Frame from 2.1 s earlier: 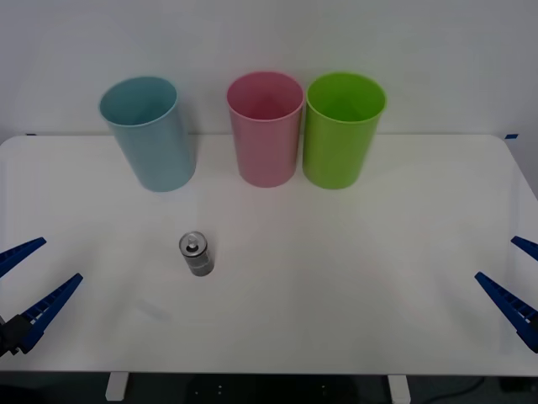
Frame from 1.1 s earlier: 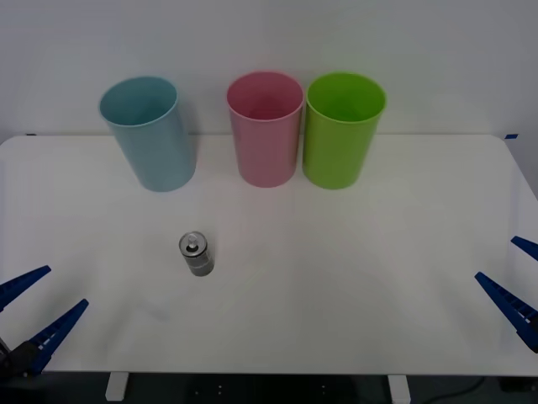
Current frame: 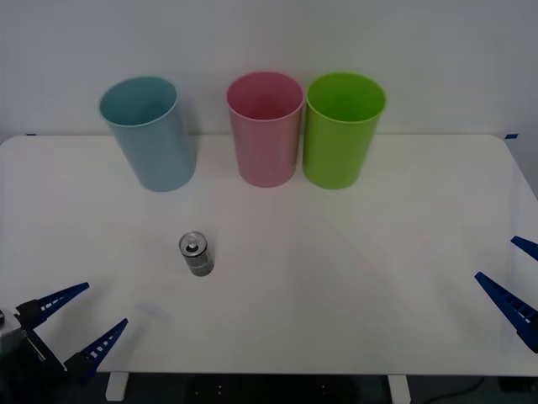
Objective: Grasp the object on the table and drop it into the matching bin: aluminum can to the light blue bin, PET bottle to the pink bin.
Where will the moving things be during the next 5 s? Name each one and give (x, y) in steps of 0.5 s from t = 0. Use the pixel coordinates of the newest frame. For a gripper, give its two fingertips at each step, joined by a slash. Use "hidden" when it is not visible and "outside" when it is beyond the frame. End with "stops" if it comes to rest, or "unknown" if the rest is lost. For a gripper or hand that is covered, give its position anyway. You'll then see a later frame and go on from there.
silver aluminum can: (197, 253) (197, 253) (197, 253) (197, 253) (197, 253) (197, 253) (197, 253) (197, 254) (198, 255) (196, 236) (181, 204)
robot's left gripper: (120, 319)/(84, 286) (151, 302)/(119, 273) (172, 291)/(137, 263) (186, 281)/(152, 254) (199, 271)/(166, 246) (213, 262)/(179, 239) (222, 259)/(188, 236) (215, 254)/(198, 242) (208, 249)/(206, 247) (208, 230)/(206, 228) (191, 194)/(189, 192)

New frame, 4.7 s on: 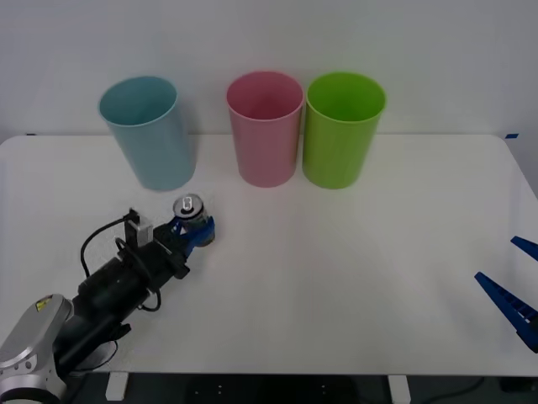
silver aluminum can: (194, 220) (170, 190) (145, 145) (119, 100) (113, 74) (119, 62) (126, 67) (136, 90) hidden hidden hidden
robot's left gripper: (206, 212)/(204, 210) (180, 178)/(178, 177) (153, 134)/(151, 133) (129, 88)/(127, 88) (121, 62)/(119, 62) (131, 54)/(129, 54) (125, 45)/(122, 45) (133, 46)/(119, 45) (149, 48)/(106, 45) (147, 54)/(108, 53) (138, 79)/(103, 75)

